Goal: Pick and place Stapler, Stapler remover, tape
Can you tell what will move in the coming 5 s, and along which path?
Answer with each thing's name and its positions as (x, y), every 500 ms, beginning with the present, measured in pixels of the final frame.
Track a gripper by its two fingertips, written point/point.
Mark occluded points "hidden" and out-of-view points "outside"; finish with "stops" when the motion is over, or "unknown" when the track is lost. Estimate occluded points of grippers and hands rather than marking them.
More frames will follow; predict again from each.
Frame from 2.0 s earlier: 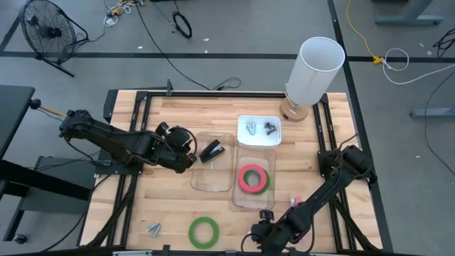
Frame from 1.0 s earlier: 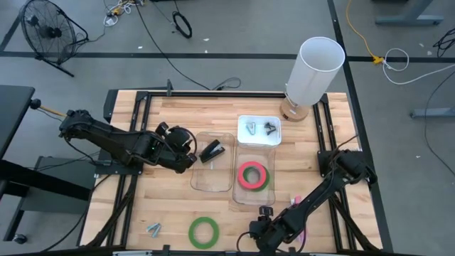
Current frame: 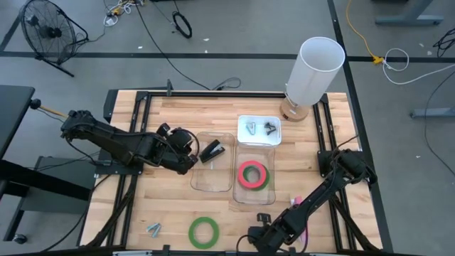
robot's right gripper: (256, 246)/(256, 245) (248, 225)/(248, 223) (242, 171)/(242, 169) (247, 133)/(247, 132) (253, 126)/(254, 125) (258, 125)/(261, 122) (257, 125)/(261, 120) (273, 137)/(277, 134) (299, 178)/(303, 175) (311, 202)/(318, 198) (304, 216)/(315, 208)

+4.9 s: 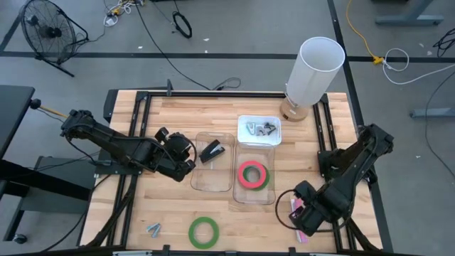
pink stapler: (300, 219) (300, 219) (300, 219) (299, 220) (298, 221) (298, 219) (300, 212) (289, 201) (247, 193) (232, 179) (217, 165)
robot's right gripper: (305, 215)/(315, 207) (302, 219)/(314, 211) (302, 221)/(314, 213) (300, 227)/(311, 219) (291, 231)/(301, 224) (296, 229)/(301, 225) (299, 224)/(305, 220) (286, 212)/(291, 207) (248, 205)/(251, 199) (224, 178)/(227, 174) (216, 175)/(219, 171)

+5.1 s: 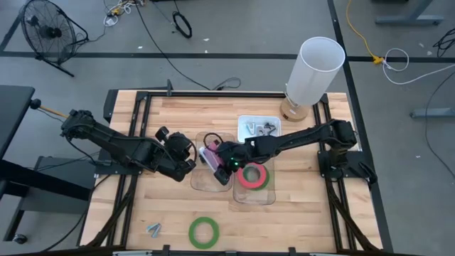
pink stapler: (215, 164) (215, 168) (214, 172) (213, 174) stops
robot's left gripper: (188, 140)/(192, 145) (188, 140)/(191, 145) (187, 140)/(191, 145) (187, 141)/(191, 146) (174, 170)/(177, 176) (151, 207)/(154, 211) (148, 228)/(152, 233) (148, 228)/(152, 232) (143, 230)/(146, 235) (146, 229)/(146, 229) (161, 221)/(161, 221)
robot's right gripper: (215, 175)/(218, 170) (215, 179)/(218, 174) (213, 183)/(218, 176) (207, 182)/(211, 174) (216, 189)/(218, 182) (231, 221)/(231, 212) stops

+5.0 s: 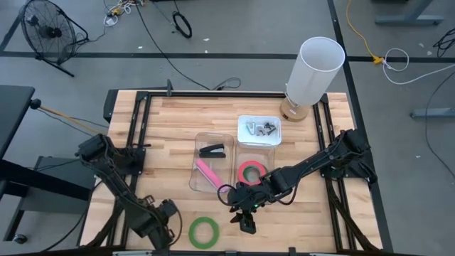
light blue staple remover: hidden hidden hidden hidden hidden (181, 211) (195, 202) (206, 189) stops
robot's left gripper: (161, 221)/(161, 221) (148, 226)/(151, 230) (146, 224)/(151, 232) (145, 224)/(150, 232) (150, 224)/(151, 226) (166, 208)/(167, 210) (194, 193)/(195, 195) (203, 184)/(204, 186) stops
robot's right gripper: (231, 222)/(231, 213) (231, 221)/(230, 212) (231, 221)/(230, 212) (230, 221)/(230, 211) (230, 221)/(230, 211) (227, 216)/(228, 207) (211, 212)/(212, 202) (208, 200)/(210, 190) (211, 202)/(213, 191) (206, 192)/(209, 181) (207, 188)/(207, 186)

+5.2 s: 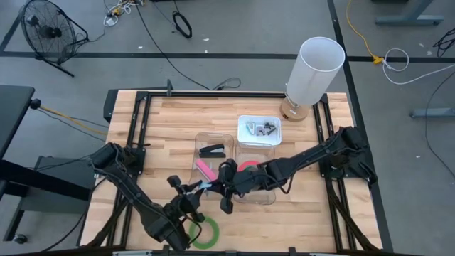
light blue staple remover: (205, 187) (221, 178) hidden hidden hidden hidden hidden hidden (252, 138) stops
robot's left gripper: (202, 183)/(205, 187) (201, 180)/(203, 184) (201, 178)/(203, 182) (201, 178)/(203, 182) (201, 178)/(203, 182) (201, 179)/(203, 183) (197, 187)/(199, 191) (199, 204)/(201, 208) (194, 213)/(197, 220) (196, 216)/(199, 226) (195, 218)/(199, 227)
robot's right gripper: (208, 186)/(208, 184) (217, 176)/(218, 175) (240, 152)/(241, 151) (252, 127)/(253, 126) (252, 128)/(257, 125) (244, 137)/(250, 132) (230, 174)/(232, 167) (244, 214)/(245, 204) (248, 219)/(249, 209) stops

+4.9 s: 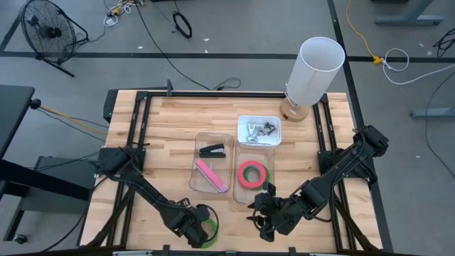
green tape roll: (203, 233) (205, 235) (222, 211) (240, 178) (257, 159) (256, 169) stops
robot's left gripper: (194, 219)/(198, 229) (202, 221)/(203, 225) (215, 205)/(215, 210) (228, 167)/(229, 171) (250, 148)/(252, 151) (249, 154)/(253, 160) (248, 152)/(252, 160) (220, 142)/(223, 152) (186, 148)/(189, 157) (177, 141)/(179, 149) (171, 128)/(174, 134)
robot's right gripper: (247, 218)/(248, 208) (247, 218)/(248, 208) (249, 219)/(250, 209) (264, 232)/(264, 221) (273, 240)/(272, 228) (272, 238)/(272, 226) (271, 235)/(270, 223) (285, 206)/(288, 195) (292, 161)/(297, 153) (303, 127)/(308, 124) (313, 115)/(319, 113)

